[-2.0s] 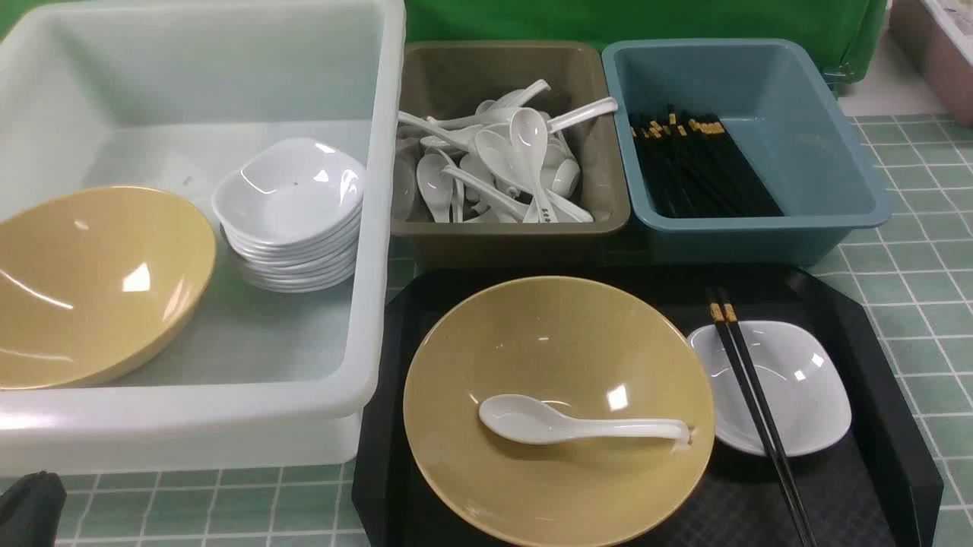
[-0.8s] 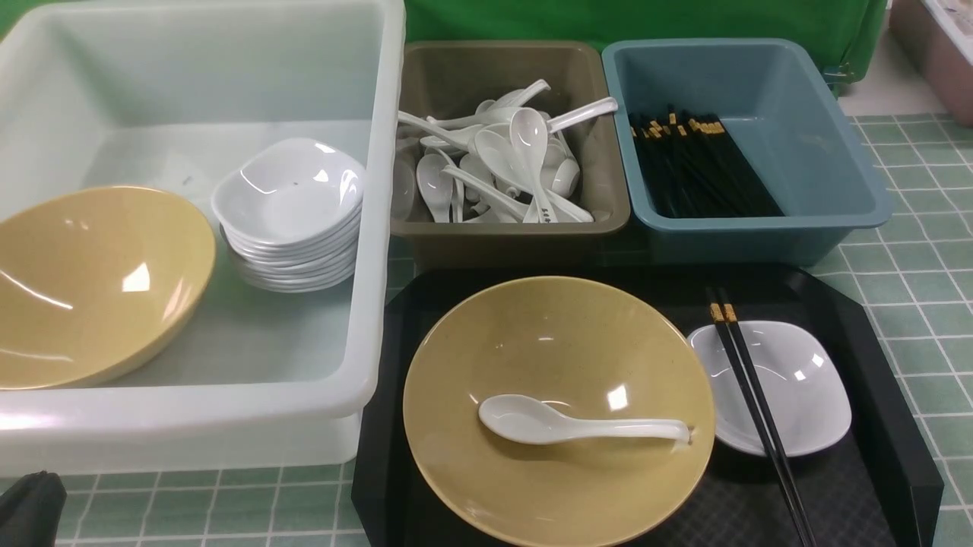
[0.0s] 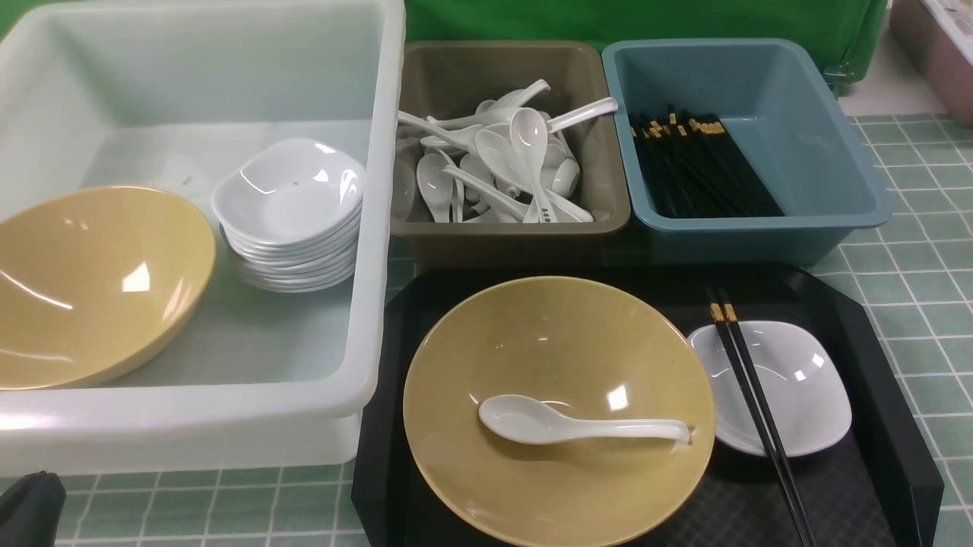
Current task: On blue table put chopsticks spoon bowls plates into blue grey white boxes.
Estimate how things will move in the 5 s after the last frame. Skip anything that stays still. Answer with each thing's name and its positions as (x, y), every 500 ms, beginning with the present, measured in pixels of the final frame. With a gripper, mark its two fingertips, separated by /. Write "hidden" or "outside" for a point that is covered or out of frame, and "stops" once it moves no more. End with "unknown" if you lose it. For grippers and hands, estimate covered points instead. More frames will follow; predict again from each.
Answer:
pair of black chopsticks: (760, 416) (760, 416) (760, 416) (760, 416) (760, 416) (761, 416) (767, 415) (774, 414) (775, 382) (760, 224) (722, 121)
robot's left gripper: (46, 492)/(46, 492) (46, 492)/(46, 492) (97, 453)/(97, 453) (40, 397)/(40, 397) (49, 351)/(50, 351) (208, 360)/(208, 361) (426, 373)/(426, 373) (418, 367)/(418, 367) (423, 354)/(423, 354) (482, 284)/(482, 284) (564, 96)/(564, 96)
robot's right gripper: outside outside outside outside outside outside (771, 377)/(813, 361) (730, 403)/(779, 387) (742, 400)/(759, 395) (751, 253)/(769, 246) (684, 51)/(702, 48)

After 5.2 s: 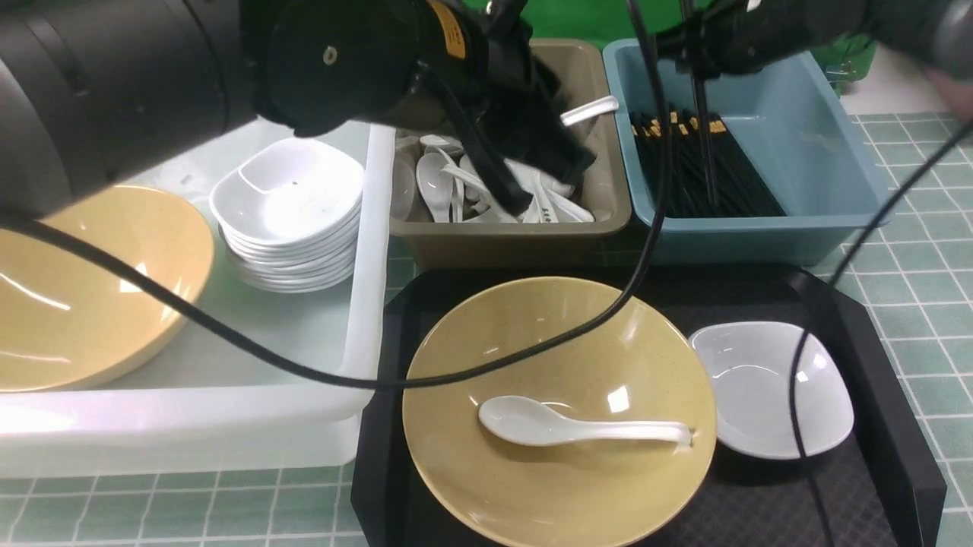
pair of black chopsticks: (701, 94) (686, 144) (683, 167) hidden hidden hidden (683, 167) stops
white soup spoon: (575, 424) (575, 424) (575, 424) (575, 424) (575, 424) (557, 377) (515, 173) (499, 108) (504, 161) (504, 170) (505, 173)
robot's left gripper: (547, 112)/(547, 112) (491, 154)/(492, 154) (317, 265)/(317, 265) (279, 428)/(279, 428) (290, 428)/(290, 428) (287, 405)/(287, 405) (384, 299)/(385, 299) (467, 235)/(467, 235) (374, 284)/(374, 284) (472, 217)/(474, 218) (467, 267)/(498, 297)
robot's right gripper: (677, 70)/(693, 68) (671, 131)/(708, 127) (681, 126)/(725, 92) (636, 369)/(642, 309) (623, 458)/(622, 404) (615, 439)/(615, 422) (547, 193)/(555, 176) (507, 138)/(519, 127) (516, 144)/(557, 113) (624, 133)/(653, 104) (773, 270)/(792, 245)

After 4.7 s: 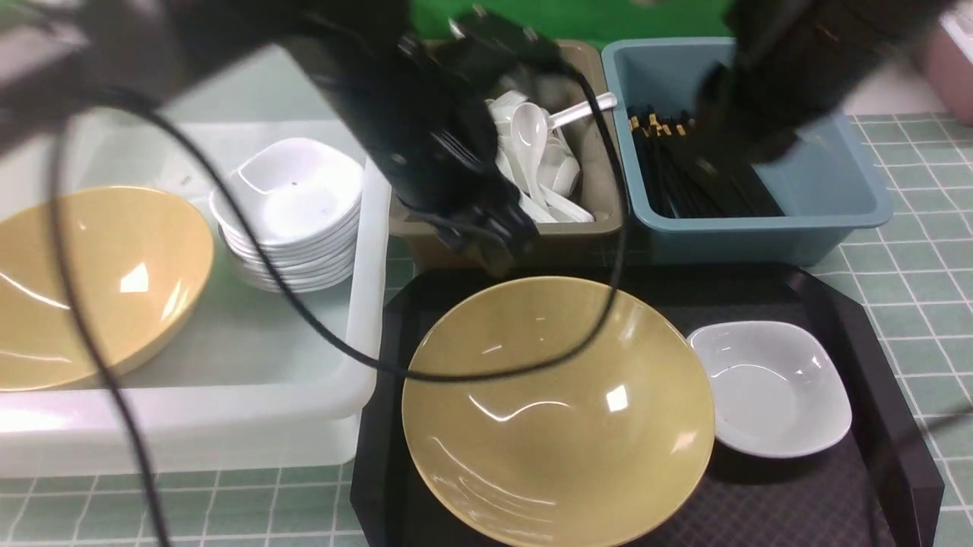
large yellow bowl: (558, 410) (558, 410) (573, 419) (566, 327) (235, 167) (41, 189) (62, 270) (76, 277) stops
small white dish: (768, 389) (768, 389) (768, 389) (768, 389) (768, 389) (768, 389) (768, 389) (768, 389) (768, 389) (768, 389) (750, 372)
robot's left gripper: (490, 251)/(504, 262) (465, 280)/(496, 310) (490, 343)/(500, 351) (473, 223)/(474, 223) (36, 148)/(37, 148) outside outside outside (410, 264)/(476, 279) (658, 319)/(719, 348) (681, 350)/(734, 373)
robot's right gripper: (690, 172)/(712, 148) (783, 290)/(802, 264) (774, 270)/(788, 250) (683, 189)/(686, 183) (391, 177)/(393, 169) (373, 207)/(374, 200) (376, 205)/(378, 196) (432, 182)/(434, 173) (744, 190)/(748, 184) outside outside

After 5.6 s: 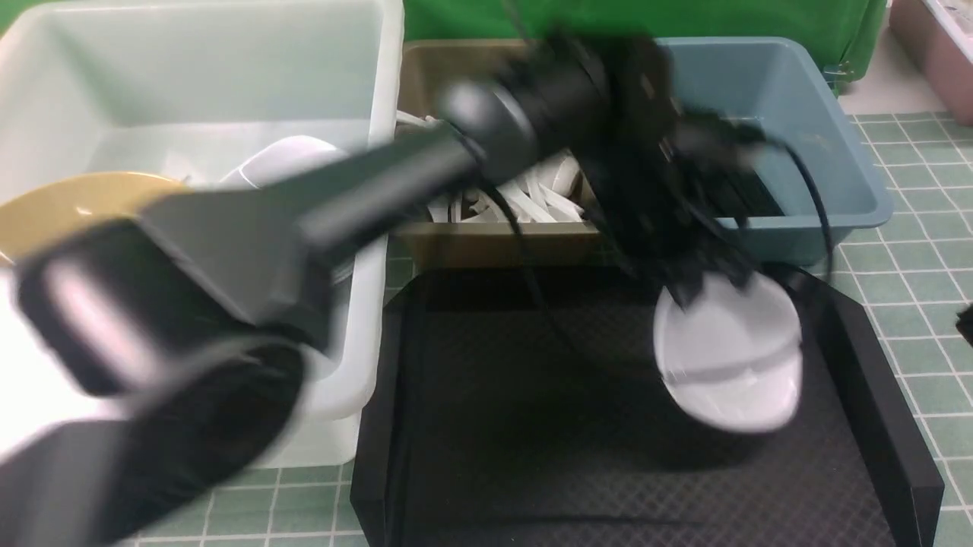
small white dish: (728, 351) (458, 61) (223, 131) (251, 153) (278, 176) (289, 185) stops
robot's left gripper: (689, 293)/(690, 294) (384, 10)/(384, 10) (156, 108)/(157, 108) (211, 154)/(219, 153) (164, 172)/(229, 171) (71, 54)/(92, 56) (12, 274)/(12, 274) outside (47, 469)/(47, 469) stops
robot's right gripper: outside (676, 242)/(679, 233) (462, 274)/(465, 264) (465, 267)/(468, 256) (474, 267)/(478, 255) (603, 210)/(609, 194) (727, 286)/(735, 266) (833, 298)/(843, 275) (832, 300)/(844, 274) (833, 308)/(839, 295) outside

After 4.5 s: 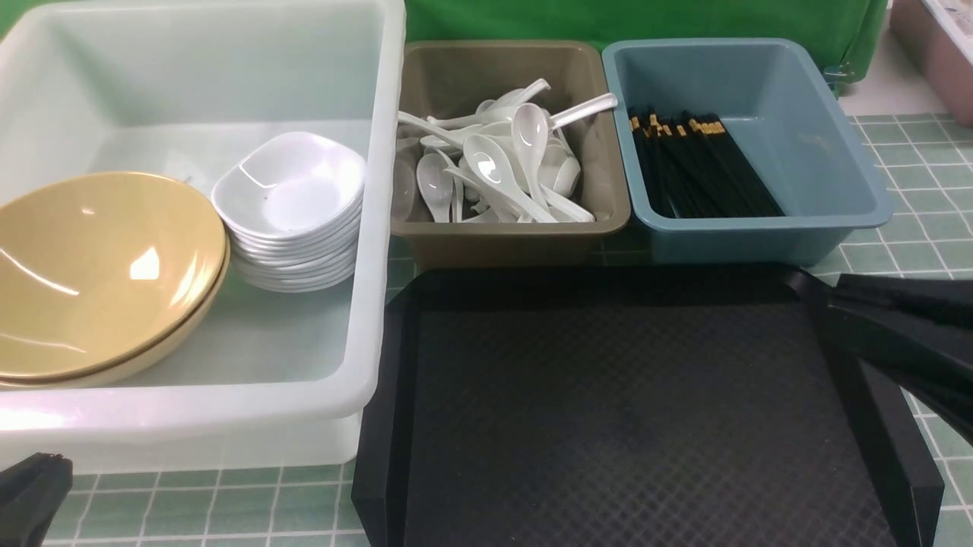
robot's left gripper: (53, 474)/(54, 474) (53, 473)/(53, 473) (53, 473)/(53, 473) (54, 475)/(54, 475) (54, 474)/(54, 474) (54, 474)/(54, 474) (19, 428)/(20, 428) (38, 482)/(38, 482) (46, 491)/(46, 491) stops
robot's right gripper: (833, 308)/(839, 295) outside outside outside stops

